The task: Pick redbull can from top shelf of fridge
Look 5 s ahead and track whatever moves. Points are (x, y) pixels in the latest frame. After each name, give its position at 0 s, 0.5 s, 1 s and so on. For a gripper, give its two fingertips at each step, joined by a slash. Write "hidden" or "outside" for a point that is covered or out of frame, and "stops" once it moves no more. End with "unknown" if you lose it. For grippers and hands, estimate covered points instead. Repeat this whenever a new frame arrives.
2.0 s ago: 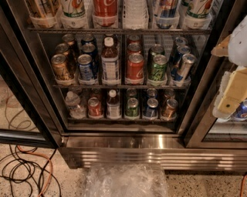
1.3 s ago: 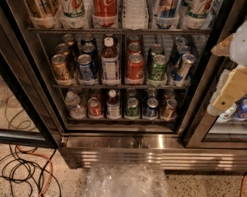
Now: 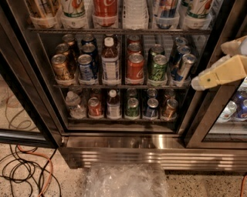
robot gripper with yellow fingers: (193, 84)/(222, 47) (188, 74)/(222, 37) (177, 79)/(214, 41) (164, 79)/(204, 42) (156, 72)/(200, 35) (149, 64)/(195, 28) (146, 62)/(193, 26) (144, 55)/(192, 11) (147, 45)/(187, 8) (150, 39)/(179, 12) (148, 39)/(184, 6)

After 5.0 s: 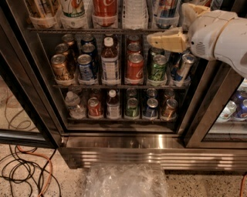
robot gripper with yellow fingers: (148, 39)/(184, 6) (145, 35)/(189, 2) (146, 33)/(192, 0) (142, 31)/(189, 0) (138, 27)/(184, 0) (139, 24)/(182, 0) (138, 20)/(179, 0) (139, 19)/(173, 0) (144, 15)/(172, 0) (152, 10)/(174, 0) (156, 7)/(176, 0)

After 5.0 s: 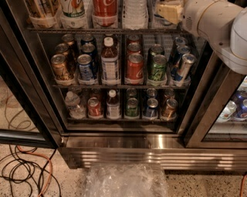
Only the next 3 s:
blue and silver Red Bull can: (167, 7) (161, 2) (146, 1) (155, 2) (167, 10) (165, 21) (162, 27)
robot gripper with yellow fingers: (156, 7)/(176, 0) (152, 0)/(170, 0) (136, 0)/(154, 0) (142, 1)/(161, 0) (154, 12)/(172, 0) (154, 25)/(170, 11) (150, 34)/(166, 18)

